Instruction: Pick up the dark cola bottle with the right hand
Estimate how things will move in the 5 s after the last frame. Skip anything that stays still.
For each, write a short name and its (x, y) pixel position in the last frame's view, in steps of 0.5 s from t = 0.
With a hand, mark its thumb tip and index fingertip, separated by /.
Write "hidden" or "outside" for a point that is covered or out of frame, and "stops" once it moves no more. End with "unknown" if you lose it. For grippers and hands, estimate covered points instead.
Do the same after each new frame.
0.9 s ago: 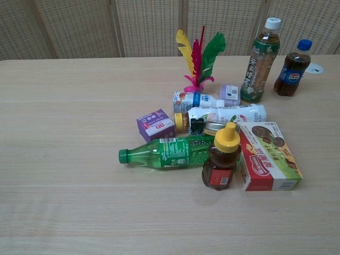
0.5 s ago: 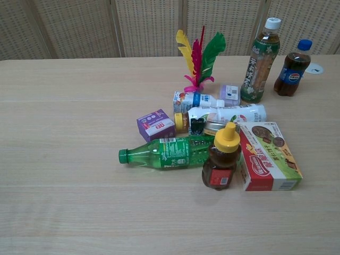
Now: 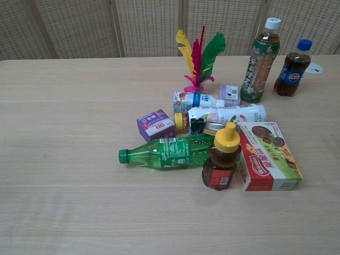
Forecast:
dark cola bottle with blue cap: (292, 71) (292, 71) (292, 71) (292, 71) (296, 71) (302, 74) (309, 88) (309, 105) (310, 105) (311, 105) (317, 103)
right robot hand: outside (338, 68)/(339, 35) (300, 66)/(301, 33) (286, 73)/(285, 43) (293, 80)/(290, 48) (307, 87)/(303, 54) (318, 90)/(314, 55) (325, 92)/(323, 56) (305, 98)/(309, 65) (298, 106)/(303, 77) (305, 114)/(306, 87)

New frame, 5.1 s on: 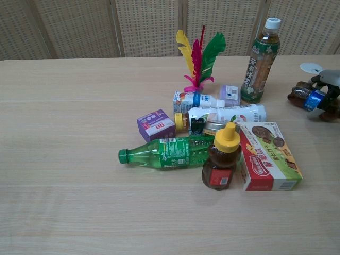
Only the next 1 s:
dark cola bottle with blue cap: (319, 102) (326, 98) (325, 57)
right robot hand: (308, 116)/(307, 88) (311, 106)/(316, 82) (307, 68)/(313, 38)

